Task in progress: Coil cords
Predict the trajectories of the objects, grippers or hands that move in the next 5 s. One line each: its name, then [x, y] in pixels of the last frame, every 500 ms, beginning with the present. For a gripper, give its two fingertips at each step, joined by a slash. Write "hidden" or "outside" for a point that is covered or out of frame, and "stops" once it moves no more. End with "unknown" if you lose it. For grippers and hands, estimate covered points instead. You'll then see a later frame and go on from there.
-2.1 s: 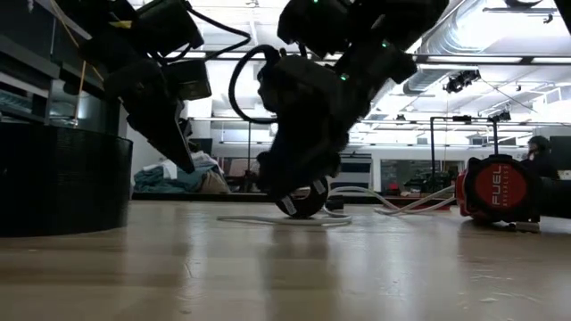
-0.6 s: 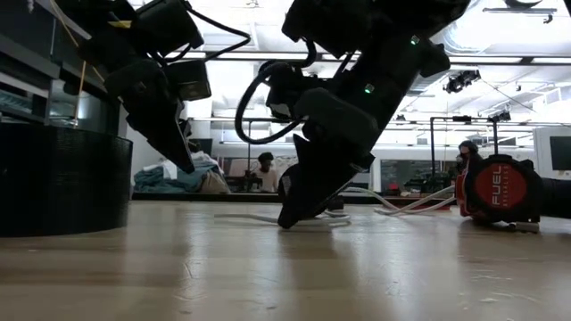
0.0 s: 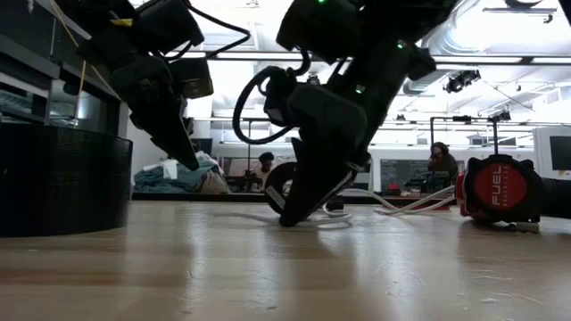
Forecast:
white cord: [355, 205] [369, 187] [364, 181] [361, 184] [363, 185] [368, 189] [373, 193] stops
black spool: [292, 189] [287, 189] [290, 189] [294, 189] [299, 189] [307, 189] [315, 190] stops
robot's left gripper: [197, 168]/[195, 164] [232, 130]/[231, 125] [253, 110]/[250, 107] [264, 125]/[262, 123] [266, 131]/[264, 126] [276, 149]/[275, 146] [286, 155]/[285, 152] [287, 155]/[286, 153] [300, 151]/[298, 151] [296, 170]/[295, 170] [298, 172]/[297, 175]
robot's right gripper: [305, 251]/[305, 251] [342, 129]/[342, 129] [331, 151]/[331, 151] [333, 159]/[333, 159] [340, 162]/[340, 162] [351, 172]/[351, 172] [353, 180]/[353, 180] stops

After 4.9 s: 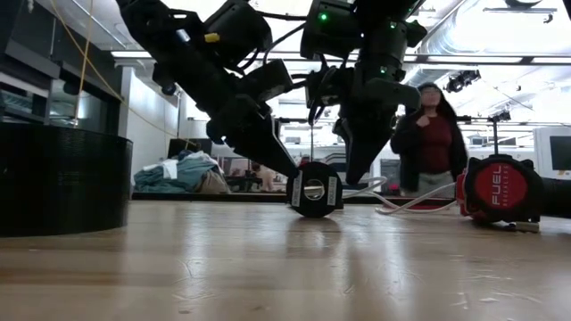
white cord: [372, 193] [371, 193] [371, 193] [371, 193] [371, 193] [371, 193] [370, 193] [367, 186] [360, 166] [352, 146] [335, 136]
robot's left gripper: [297, 174]/[296, 176] [297, 172]/[297, 175] [297, 173]/[296, 176] [293, 193]/[293, 197] [295, 182]/[293, 186] [297, 181]/[294, 186] [296, 182]/[295, 185] [291, 184]/[291, 184] [273, 162]/[273, 162] outside outside
robot's right gripper: [352, 183]/[352, 183] [349, 182]/[349, 182] [350, 182]/[350, 182] [351, 182]/[351, 182] [351, 181]/[351, 181] [350, 181]/[350, 181] [349, 181]/[349, 181] [347, 175]/[347, 175] [329, 103]/[328, 107] outside/[321, 14] outside

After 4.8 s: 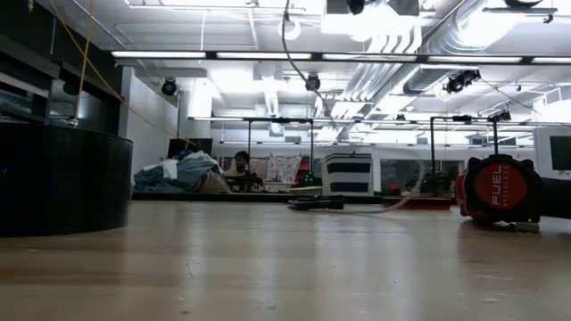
white cord: [348, 134] [317, 140] [285, 147] [284, 144] [284, 143] [274, 124] [269, 117] [238, 123] [231, 123] [229, 124] [226, 125]

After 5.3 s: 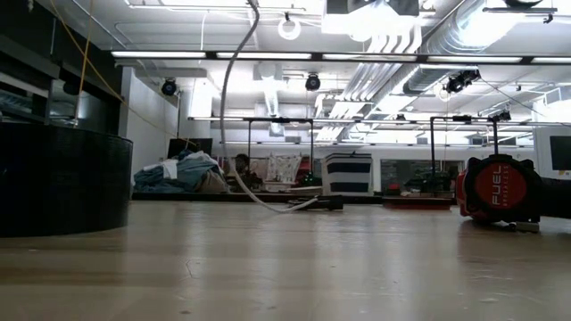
white cord: [225, 125] [212, 132] [202, 140] [202, 138] [203, 137] [218, 133] [223, 128] [212, 130] [197, 136] [211, 137] [244, 134]

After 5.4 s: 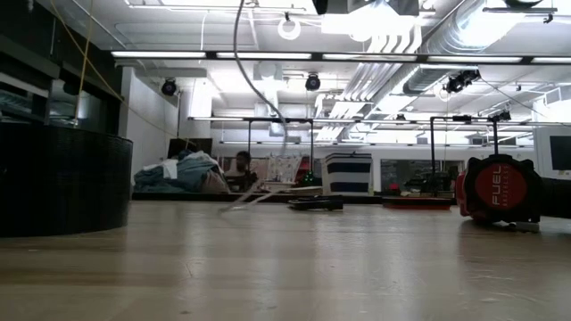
white cord: [269, 132] [257, 133] [249, 133] [249, 128] [205, 124] [211, 120] [206, 120] [190, 120] [174, 120] [161, 120] [165, 117]
robot's right gripper: outside outside/[251, 9] outside/[247, 5] outside outside outside outside outside outside outside outside

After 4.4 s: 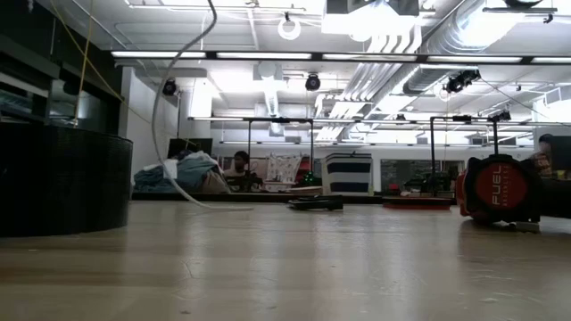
white cord: [161, 120] [164, 118] [168, 115] [174, 114] [190, 122] [207, 130] [205, 128] [189, 113] [207, 114] [219, 104] [205, 100]

